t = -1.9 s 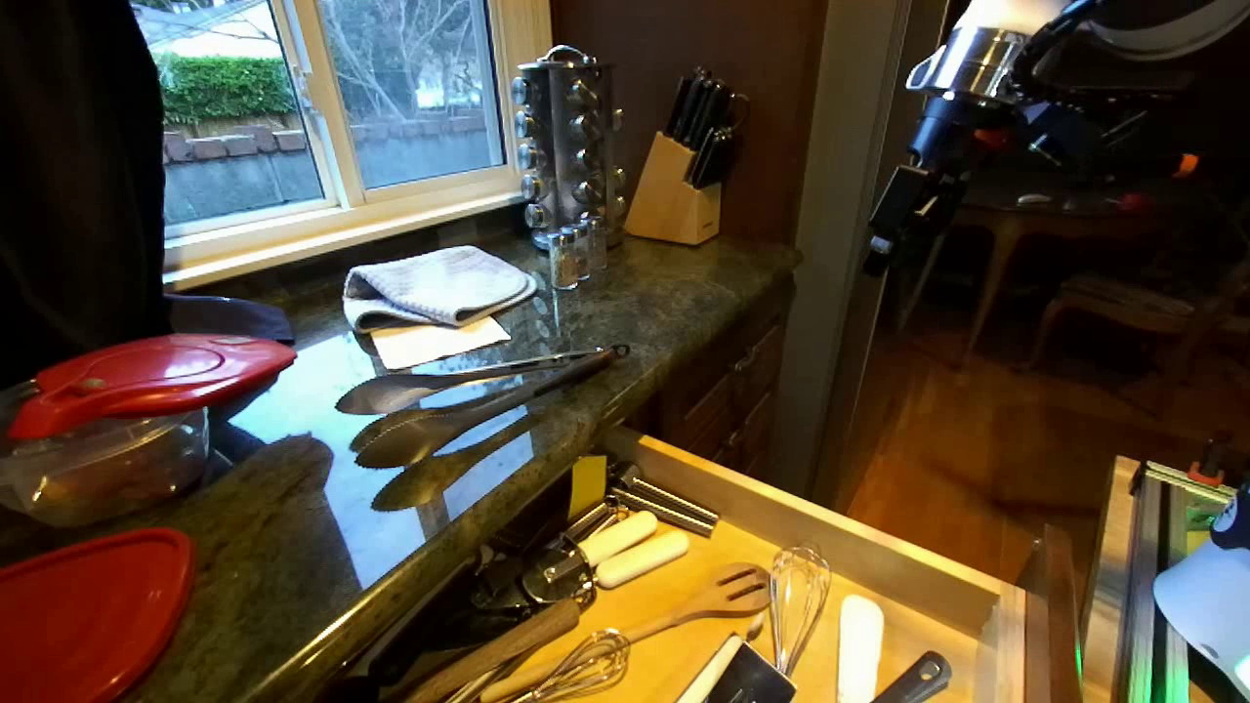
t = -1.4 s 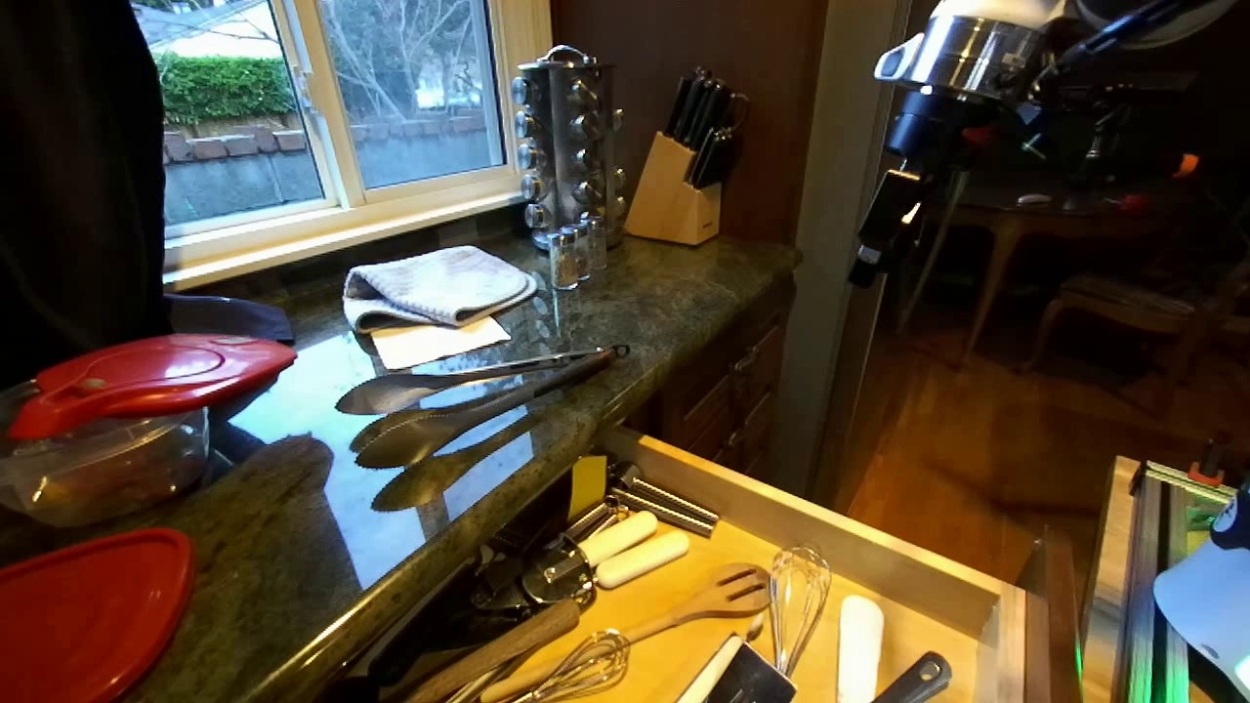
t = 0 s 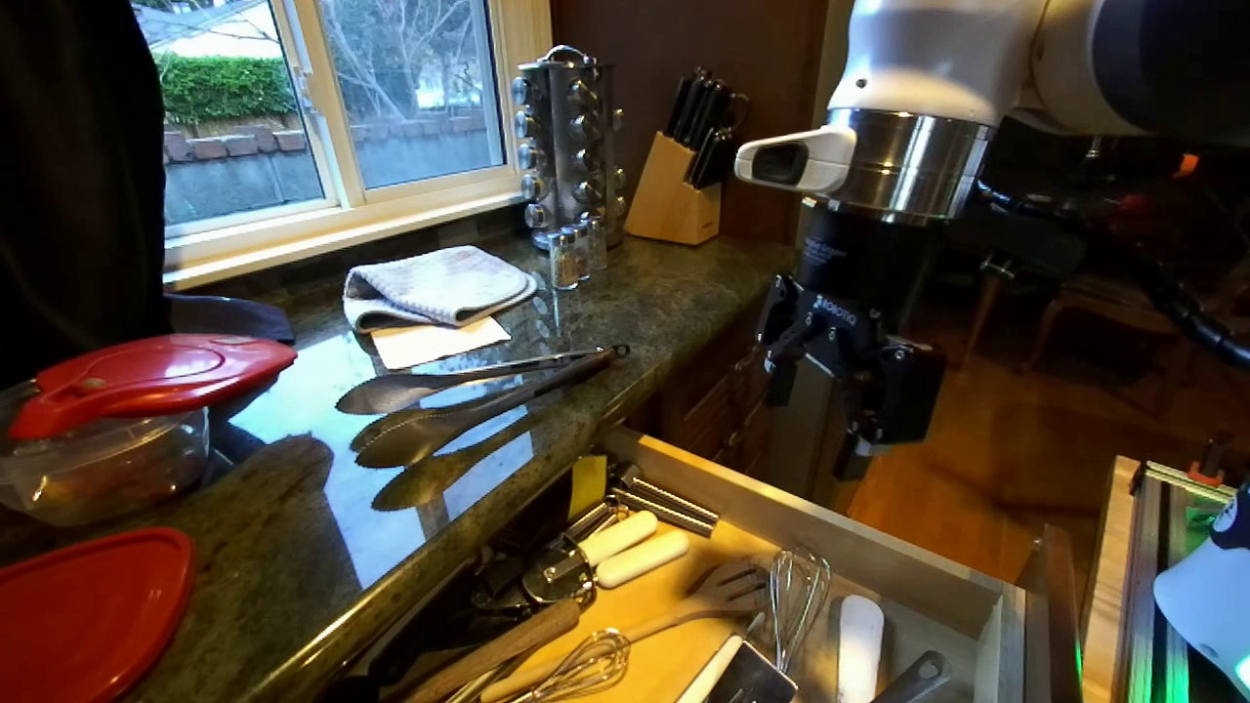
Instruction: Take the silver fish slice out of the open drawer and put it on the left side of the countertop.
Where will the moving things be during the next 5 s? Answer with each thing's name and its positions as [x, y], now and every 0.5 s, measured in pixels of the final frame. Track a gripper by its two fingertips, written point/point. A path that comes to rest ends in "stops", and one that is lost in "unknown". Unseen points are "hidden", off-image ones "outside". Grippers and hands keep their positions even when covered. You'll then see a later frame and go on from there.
silver fish slice: [902, 687] [902, 687] [902, 687] [902, 687] [902, 687] [902, 687] [902, 687] [902, 687] [913, 690] [931, 695] [925, 693]
gripper: [773, 407]/[842, 474] [762, 477]/[869, 547] [752, 600]/[888, 664] [763, 663]/outside [741, 695]/outside [728, 701]/outside outside outside outside outside outside

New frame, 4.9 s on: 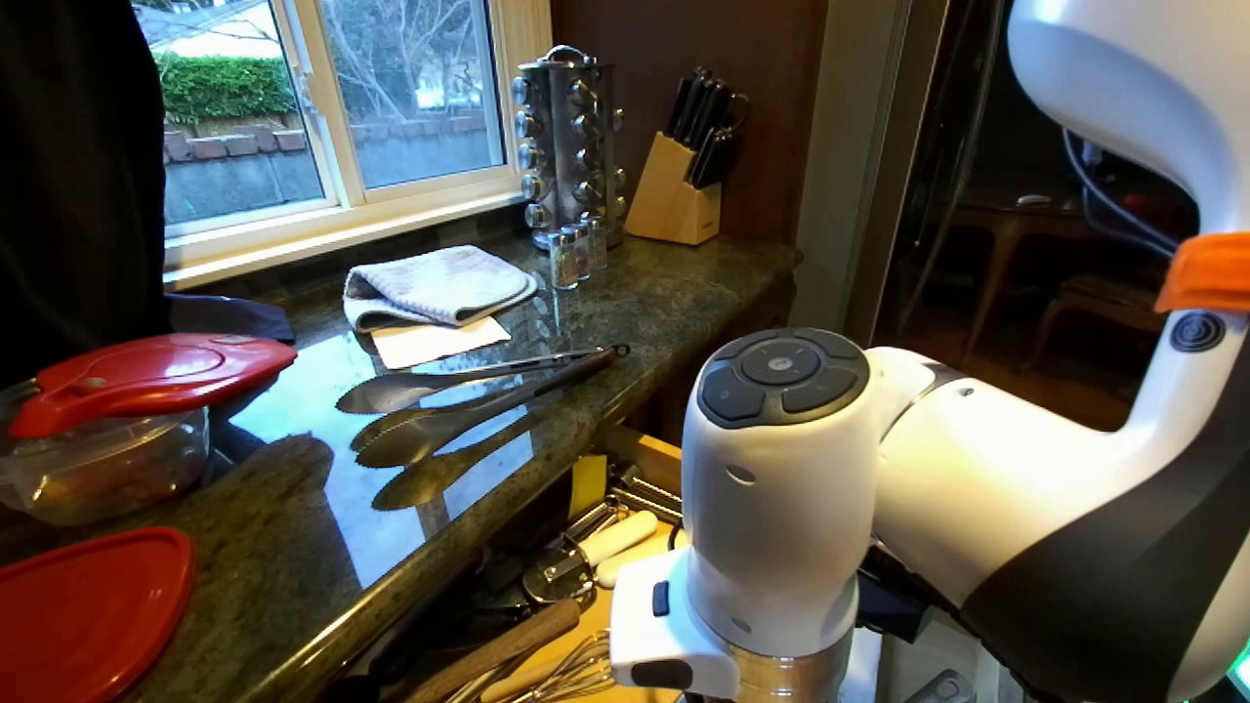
silver fish slice: [928, 693] [906, 689] hidden [834, 690] [787, 677] [748, 643] [726, 577] [638, 466] [506, 325] [431, 317] [444, 292]
white plastic utensil: [859, 654] [864, 655] [930, 674] stops
gripper: outside outside outside outside outside [734, 636]/[738, 641] [734, 560]/[737, 564] [654, 431]/[657, 435] [530, 293]/[531, 296] [448, 308]/[450, 311] [454, 282]/[455, 285]

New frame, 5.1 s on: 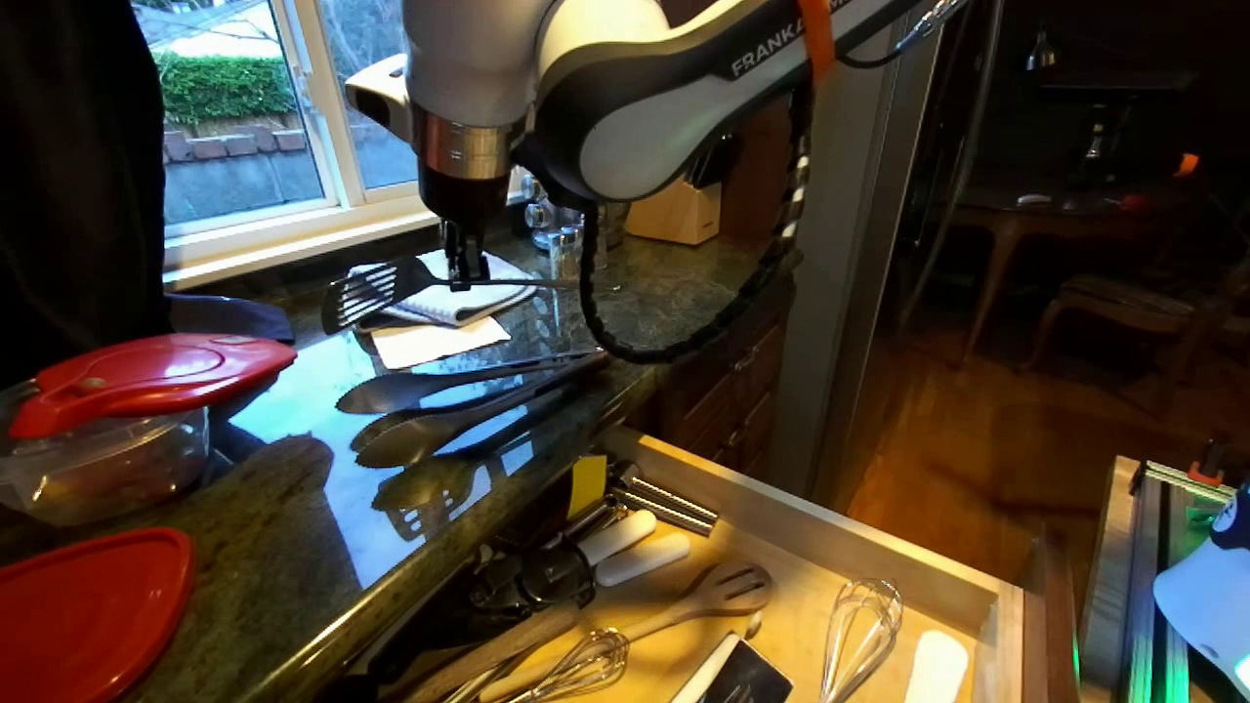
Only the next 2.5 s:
silver fish slice: [445, 289] [473, 314] [499, 349] stops
gripper: [458, 282]/[458, 285] [482, 307]/[483, 310] [494, 323]/[494, 329] [484, 306]/[486, 347] [472, 231]/[468, 290] [518, 302]/[510, 356]

